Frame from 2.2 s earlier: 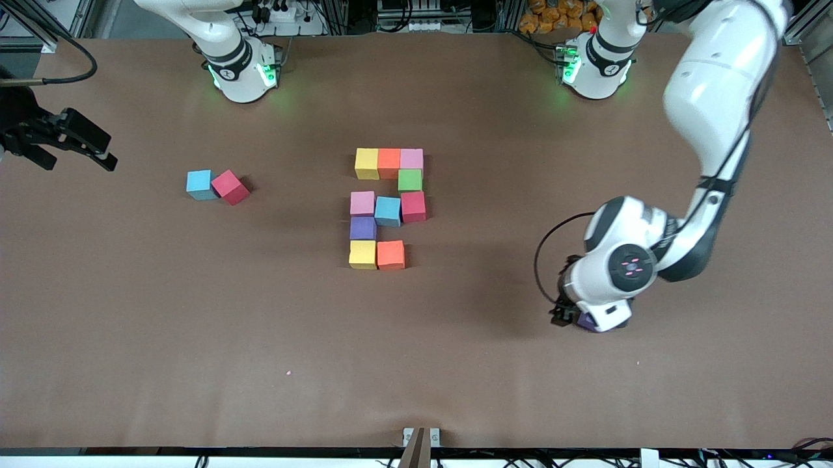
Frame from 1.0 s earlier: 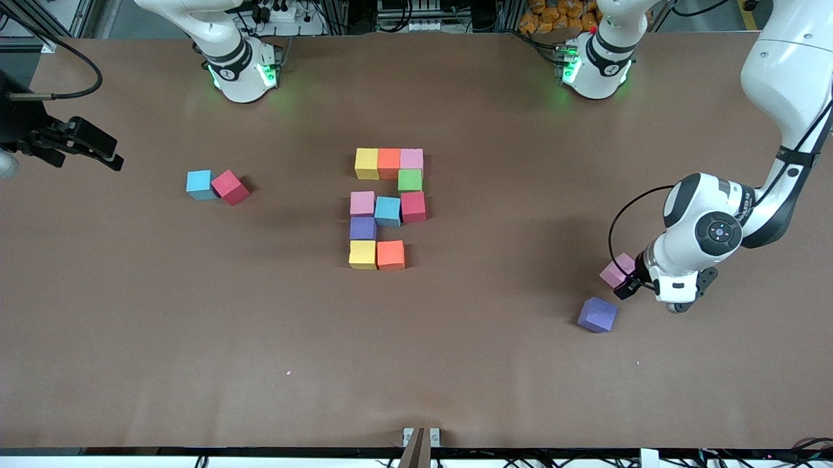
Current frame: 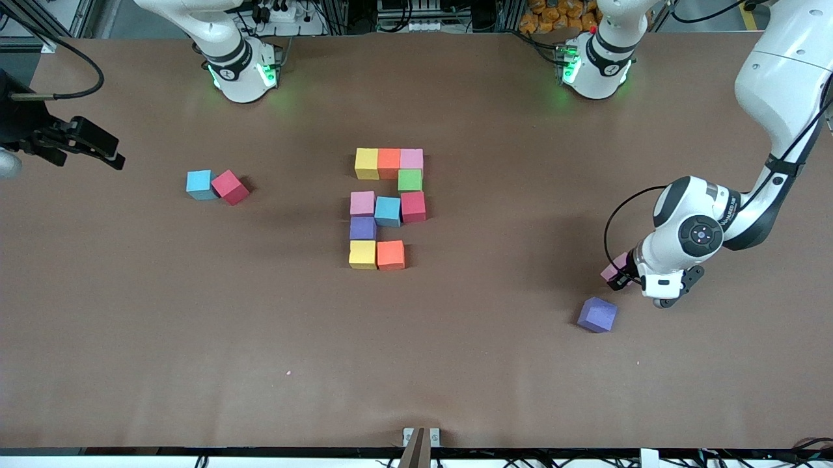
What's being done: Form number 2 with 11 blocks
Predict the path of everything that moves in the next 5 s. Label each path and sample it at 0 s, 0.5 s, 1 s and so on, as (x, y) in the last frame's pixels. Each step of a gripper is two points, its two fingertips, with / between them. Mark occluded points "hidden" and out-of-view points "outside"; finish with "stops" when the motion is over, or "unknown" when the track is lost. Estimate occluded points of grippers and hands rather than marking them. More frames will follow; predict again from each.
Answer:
pink block: (618, 272) (584, 273) (548, 274) (501, 273) (460, 271) (439, 265) (426, 260) (419, 257) stops
robot's left gripper: (614, 283)/(633, 264) (601, 287)/(614, 269) (549, 287)/(558, 266) (496, 282)/(502, 259) (460, 281)/(463, 258) (440, 275)/(441, 253) (425, 269)/(426, 248) (420, 268)/(421, 247) (415, 269)/(417, 248) stops

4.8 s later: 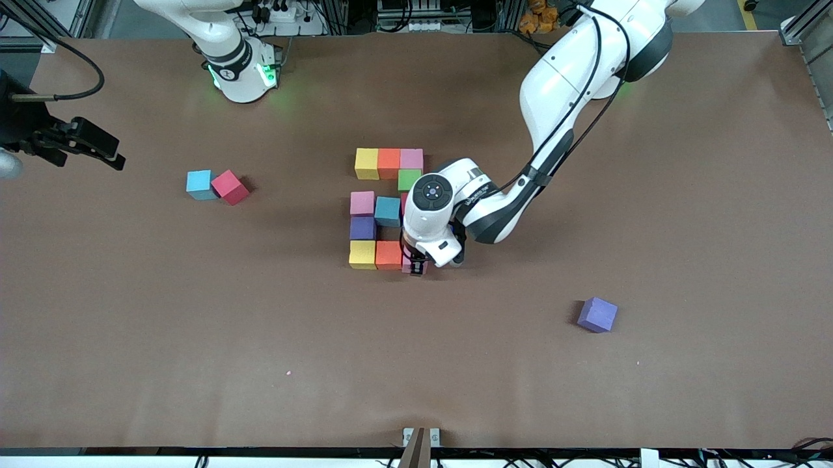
robot's left gripper: (414, 269)/(416, 249) (412, 274)/(415, 243) (412, 274)/(414, 241) (418, 273)/(420, 239) (464, 293)/(465, 255) (507, 287)/(518, 247) (561, 263)/(583, 224) (606, 222)/(639, 189) (630, 192)/(672, 171) (661, 190)/(713, 183) (674, 177)/(731, 176)

